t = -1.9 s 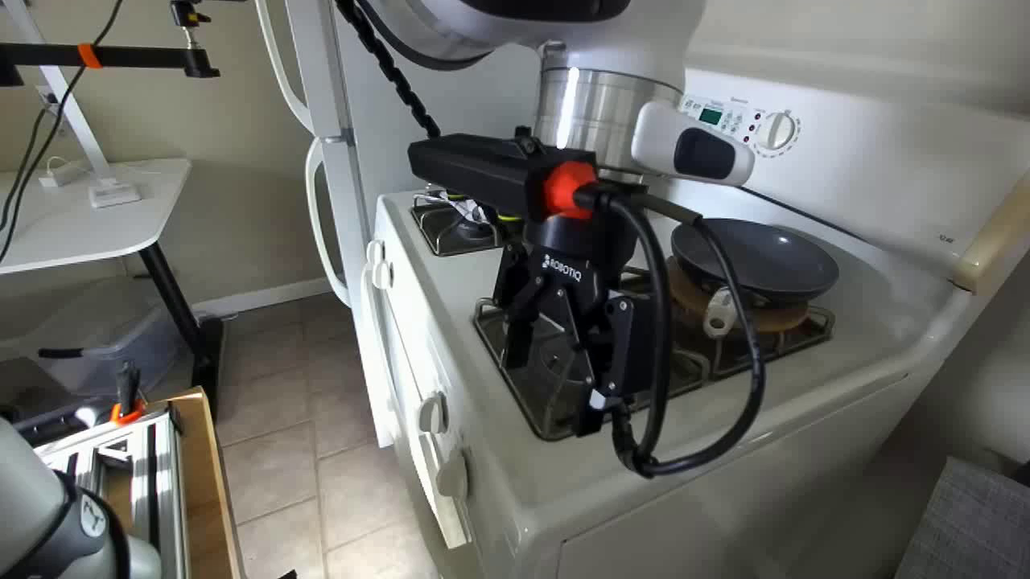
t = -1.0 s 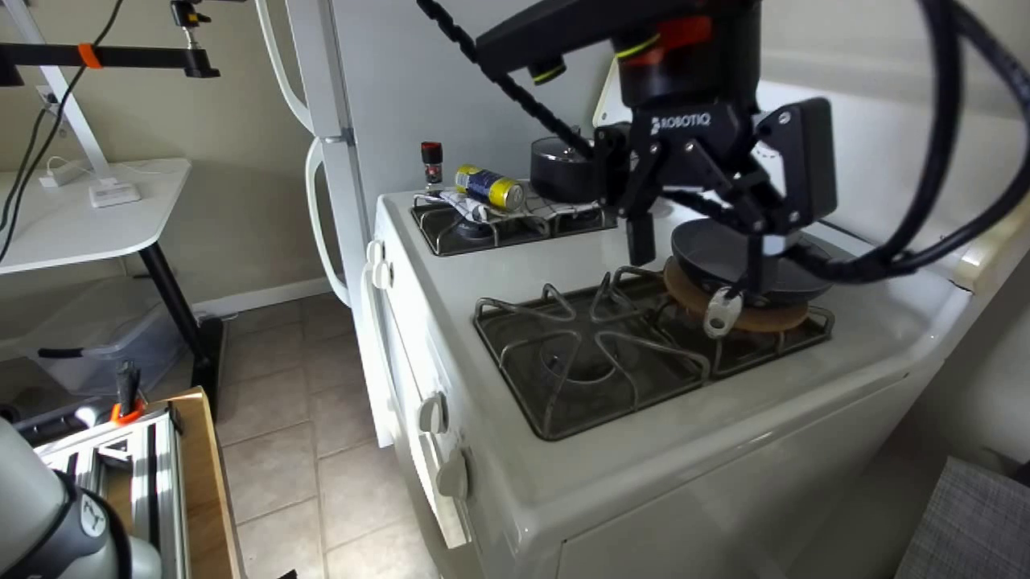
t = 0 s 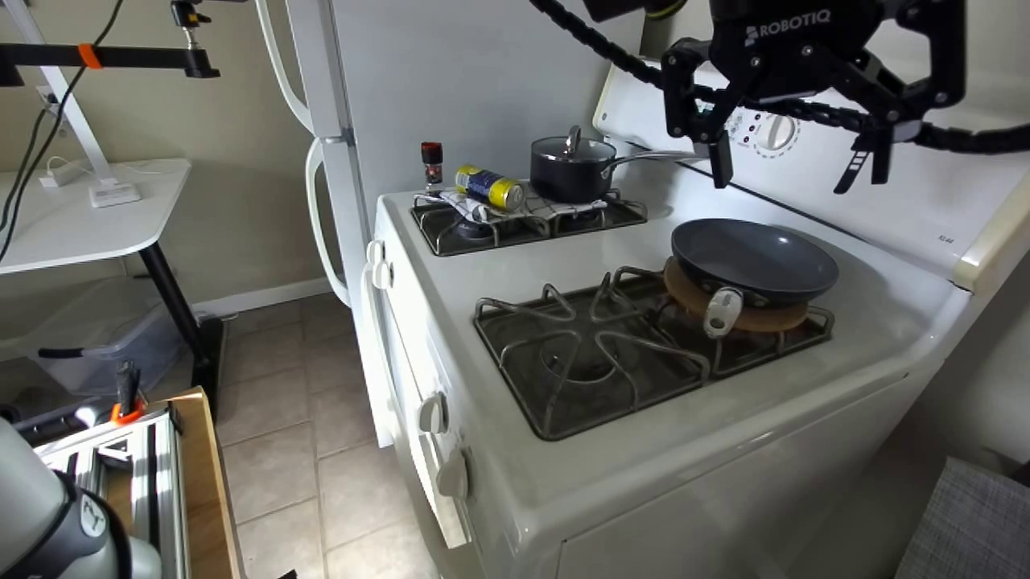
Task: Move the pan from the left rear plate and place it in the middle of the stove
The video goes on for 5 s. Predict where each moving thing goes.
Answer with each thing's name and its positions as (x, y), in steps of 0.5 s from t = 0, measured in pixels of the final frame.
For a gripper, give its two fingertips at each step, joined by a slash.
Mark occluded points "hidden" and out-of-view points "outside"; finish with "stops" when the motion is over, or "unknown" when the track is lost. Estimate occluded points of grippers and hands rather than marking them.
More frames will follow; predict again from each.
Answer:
dark gray frying pan: (752, 267) (752, 267) (752, 267) (752, 267) (752, 267) (752, 267) (752, 267) (753, 266) (754, 257) (752, 248) (734, 239)
gripper: (879, 177)/(731, 185) (783, 225)/(685, 222) (796, 280)/(704, 267) (794, 300)/(702, 281) (760, 295)/(679, 276) (759, 315)/(689, 296) (751, 316)/(722, 308) (733, 318)/(729, 317) (724, 307)/(720, 306) (736, 287)/(732, 286) (740, 265)/(736, 265)

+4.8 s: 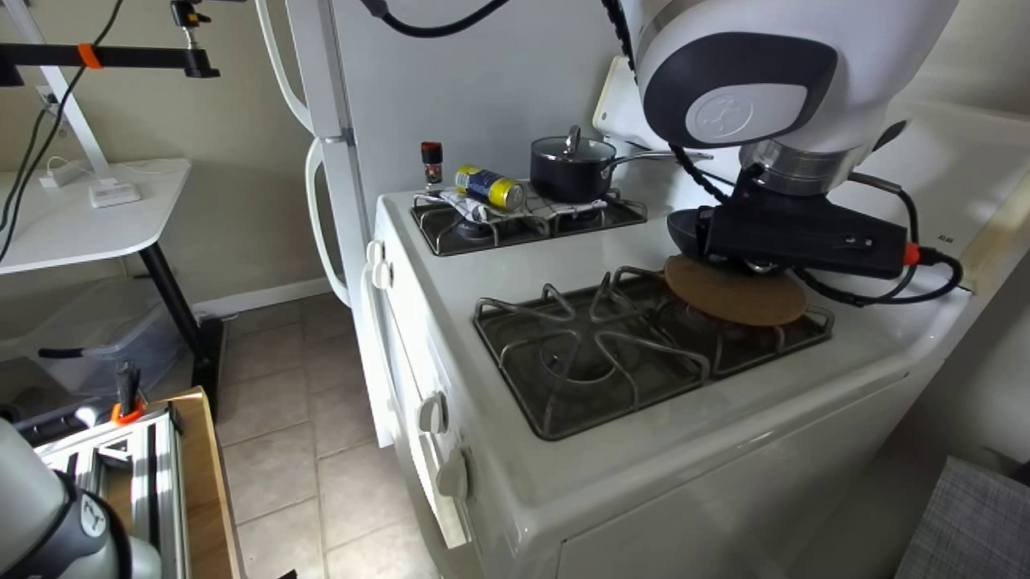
dark gray frying pan: (745, 241) (716, 235) (671, 224) (623, 212) (577, 203) (533, 219) (499, 230) (486, 237) (486, 249) (493, 257) (500, 259)
gripper: (742, 274)/(738, 274) (727, 267)/(724, 267) (707, 270)/(703, 270) (678, 248)/(674, 248) (617, 236)/(614, 236) (575, 259)/(571, 260) (545, 264)/(541, 265) (533, 274)/(530, 274) (530, 289)/(526, 290) (533, 297)/(529, 298) (546, 299)/(543, 300)

